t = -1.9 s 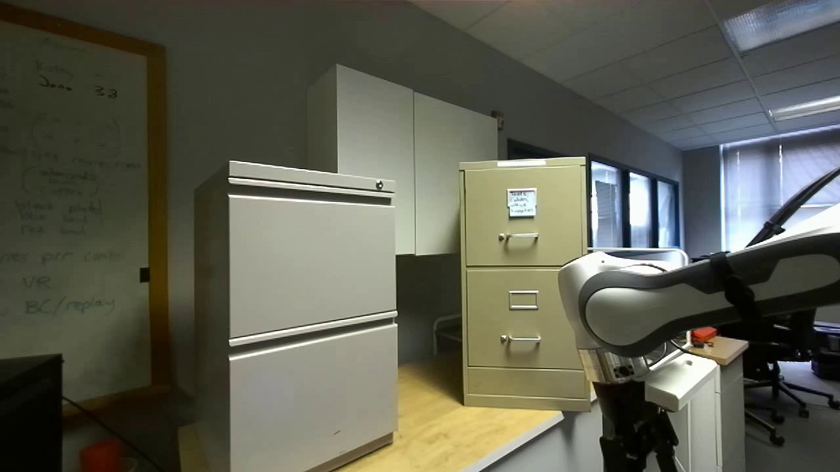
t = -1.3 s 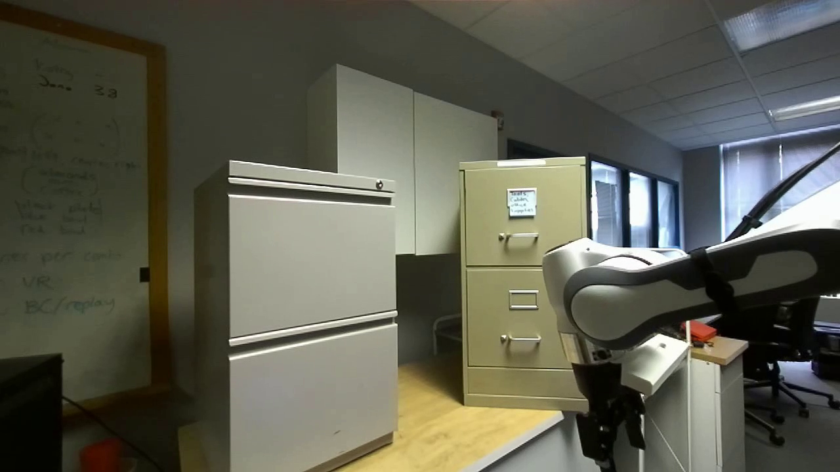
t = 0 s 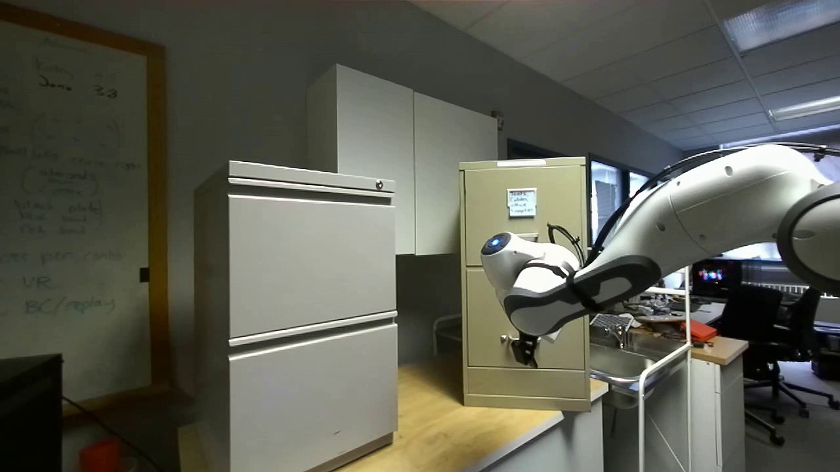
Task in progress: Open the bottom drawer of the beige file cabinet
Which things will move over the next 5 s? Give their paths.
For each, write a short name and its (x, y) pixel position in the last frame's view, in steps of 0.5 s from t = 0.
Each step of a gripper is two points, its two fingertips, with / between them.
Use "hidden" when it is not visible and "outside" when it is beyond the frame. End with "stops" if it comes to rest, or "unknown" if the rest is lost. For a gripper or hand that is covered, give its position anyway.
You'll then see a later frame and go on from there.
gripper: (551, 336)/(535, 363) (543, 312)/(527, 339) (540, 315)/(525, 341) (537, 313)/(524, 339) (526, 316)/(513, 342) (522, 325)/(510, 351) (523, 327)/(511, 352) (518, 337)/(506, 361) (517, 342)/(505, 365) (518, 341)/(512, 352) (517, 342)/(515, 346)

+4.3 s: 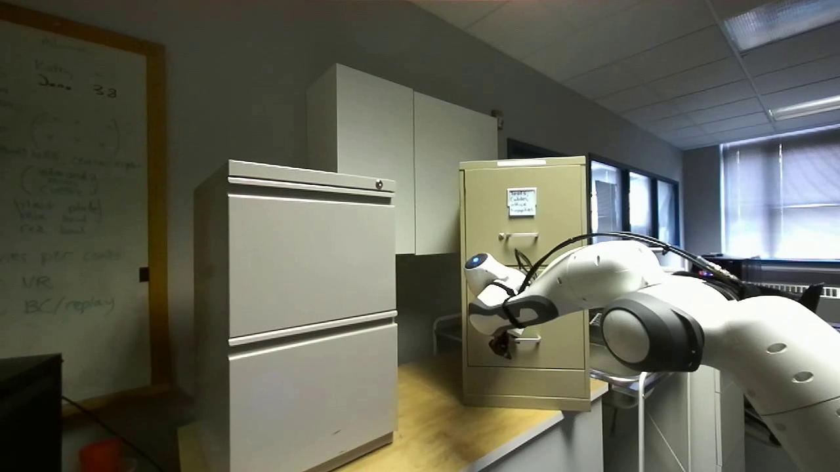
beige file cabinet drawer: (525, 319) (525, 319) (525, 319) (525, 319) (525, 319) (525, 319) (526, 320) (527, 322) (529, 327) (533, 334) (539, 345)
gripper: (517, 342)/(509, 356) (517, 342)/(515, 346) (517, 342)/(515, 346) (516, 342)/(514, 346) (516, 342)/(514, 347) (516, 342)/(514, 347) (515, 342)/(514, 347) (517, 344)/(514, 349) (519, 351)/(516, 356) (523, 362)/(520, 367) (528, 377)/(524, 382)

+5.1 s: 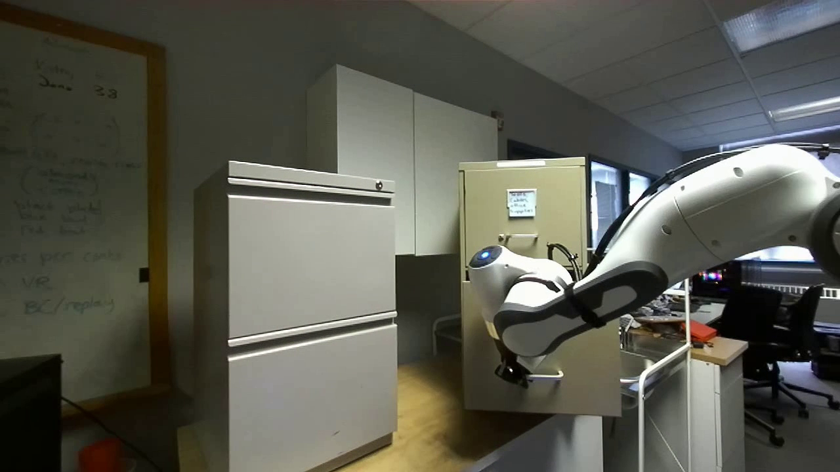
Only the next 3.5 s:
beige file cabinet drawer: (539, 346) (543, 352) (548, 362) (553, 371) (556, 376) stops
gripper: (529, 378)/(525, 384) (531, 387)/(527, 393) (536, 398)/(532, 405) (539, 413)/(527, 438) (548, 422)/outside (552, 421)/outside stops

